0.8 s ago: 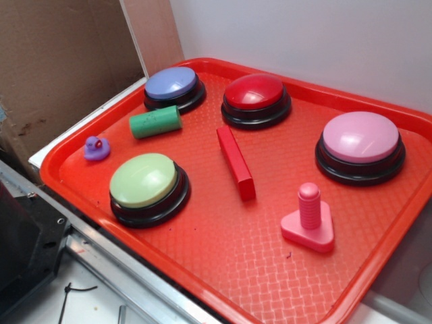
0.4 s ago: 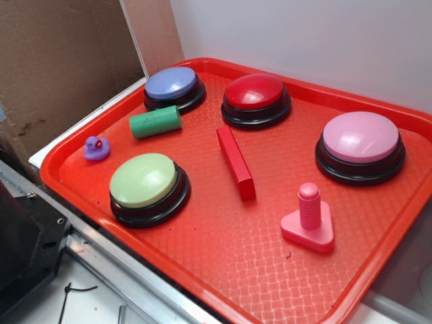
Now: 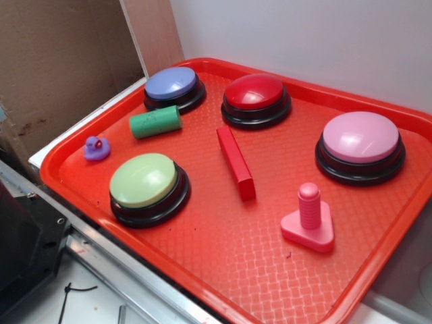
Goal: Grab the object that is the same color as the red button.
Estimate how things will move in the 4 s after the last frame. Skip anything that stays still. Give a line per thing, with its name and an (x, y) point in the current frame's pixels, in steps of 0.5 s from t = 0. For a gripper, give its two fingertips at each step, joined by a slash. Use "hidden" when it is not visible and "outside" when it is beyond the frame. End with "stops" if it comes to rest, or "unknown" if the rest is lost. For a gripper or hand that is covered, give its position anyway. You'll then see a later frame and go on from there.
red rectangular block: (236, 163) (236, 163) (236, 163) (236, 163) (236, 163) (236, 163) (236, 163) (218, 168) (191, 156)
robot's right gripper: outside outside outside outside (156, 42)/(218, 37) (183, 131)/(236, 136) (210, 144)/(260, 149) (209, 169)/(243, 172) (197, 148)/(221, 151)

